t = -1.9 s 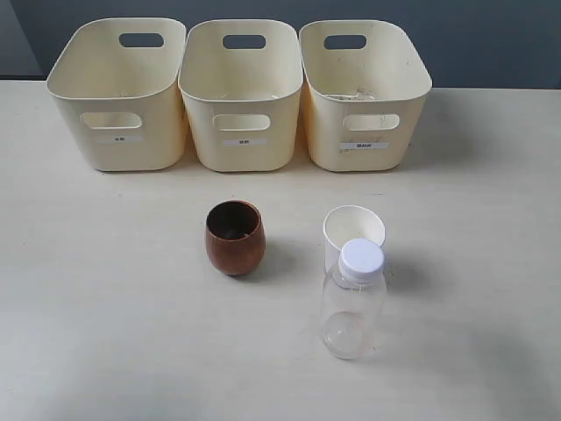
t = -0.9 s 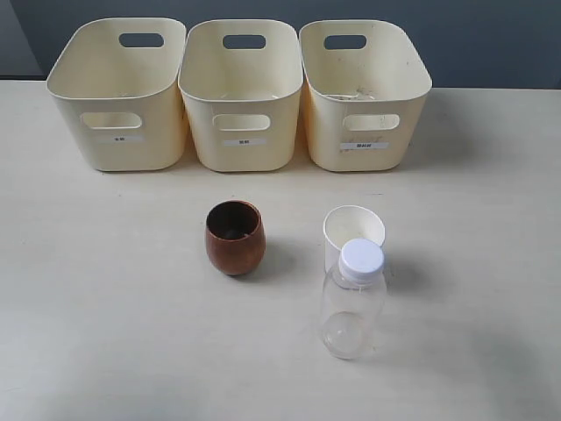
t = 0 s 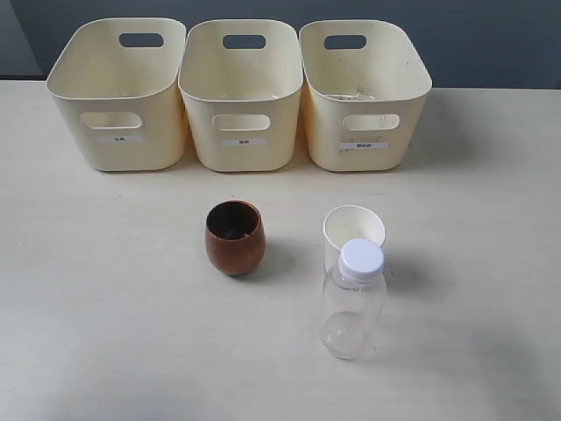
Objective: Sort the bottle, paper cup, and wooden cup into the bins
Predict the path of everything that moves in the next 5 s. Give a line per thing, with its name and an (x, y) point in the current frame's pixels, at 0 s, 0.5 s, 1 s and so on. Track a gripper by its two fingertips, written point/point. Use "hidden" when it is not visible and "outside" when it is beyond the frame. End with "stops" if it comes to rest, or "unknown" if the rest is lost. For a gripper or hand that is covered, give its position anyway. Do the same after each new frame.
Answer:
robot's right gripper: outside outside outside outside outside (461, 159)/(461, 159) (373, 226)/(373, 226) (385, 226)/(389, 220) (331, 294)/(377, 235) (328, 282)/(374, 228) (323, 289)/(368, 237)

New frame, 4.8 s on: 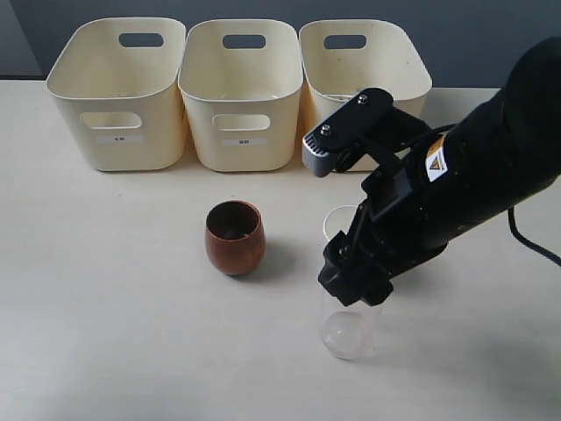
clear plastic bottle with white cap: (353, 300) (353, 302) (353, 271) (355, 174) (358, 77) (358, 20) (355, 46) (351, 83) (351, 101) (351, 108) (350, 108)
robot's right gripper: (325, 285)/(371, 233) (332, 278)/(361, 246) (336, 280)/(363, 249) (353, 79)/(395, 42) outside outside (352, 23)/(386, 11) (346, 59)/(377, 48) (348, 69)/(378, 58) (342, 71)/(382, 57) (343, 61)/(384, 48)

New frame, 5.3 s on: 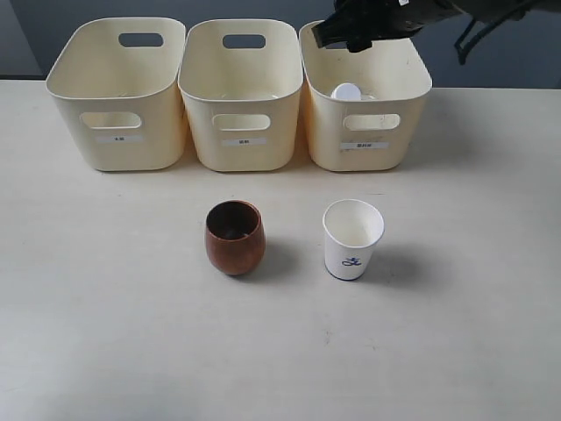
clear plastic bottle with white cap: (350, 108) hidden hidden hidden hidden hidden hidden hidden hidden (375, 103) (375, 103)
white paper cup: (352, 239) (352, 239) (352, 239) (352, 239) (352, 239) (352, 239) (352, 252) (353, 252) (320, 167) (286, 82) (280, 88)
robot's right gripper: (343, 29)/(390, 6) (353, 150)/(396, 124) (334, 216)/(374, 193) (338, 232)/(376, 209) (356, 240)/(390, 214) (353, 239)/(387, 213) (369, 241)/(373, 237) (369, 239)/(371, 238) (356, 184)/(358, 183) (305, 74)/(307, 73) outside

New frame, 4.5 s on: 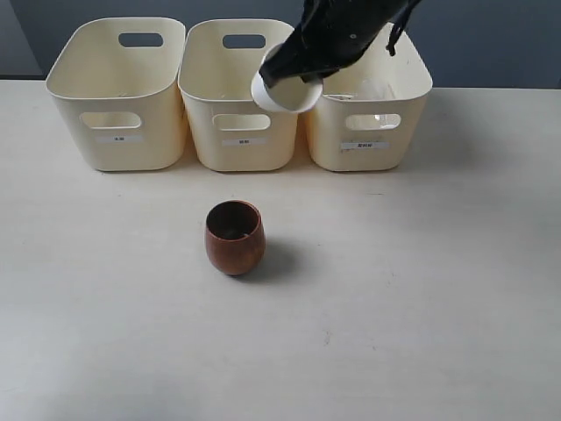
white paper cup: (286, 82) (280, 88) (274, 94) (270, 100) (268, 105) (266, 111) stops
robot's right gripper: (305, 74)/(307, 73) outside (286, 65)/(288, 64) (269, 85)/(290, 73) (269, 82)/(290, 70) (236, 39)/(264, 32) (166, 158)/(191, 139) (204, 220)/(226, 199) (218, 253)/(237, 232) (220, 257)/(238, 236) (224, 249)/(227, 246)

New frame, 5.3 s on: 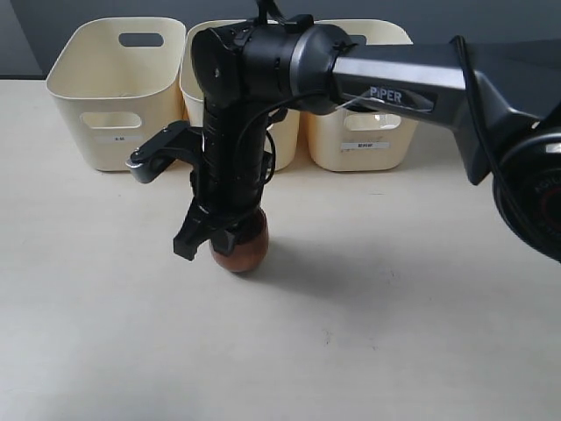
brown wooden cup: (239, 236) (230, 226) (213, 197) (180, 99) (150, 29) (139, 59) hidden hidden (148, 78) stops
robot's right gripper: (220, 250)/(223, 246) (218, 248)/(221, 245) (193, 214)/(196, 210) (95, 32)/(99, 28) (123, 34)/(127, 31) (128, 80)/(131, 76) (120, 82)/(136, 67) (121, 82)/(136, 68) (123, 71)/(128, 66) (108, 37)/(108, 37) (67, 29)/(68, 29)

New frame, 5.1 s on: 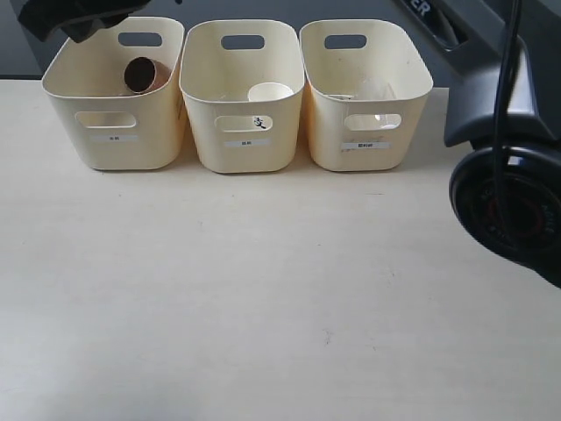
robot's right gripper: (67, 29)/(68, 29) (65, 29)/(65, 29) (36, 14)/(37, 13) outside (296, 44)/(297, 44) (417, 193)/(418, 193) (549, 206)/(549, 206) outside outside outside outside

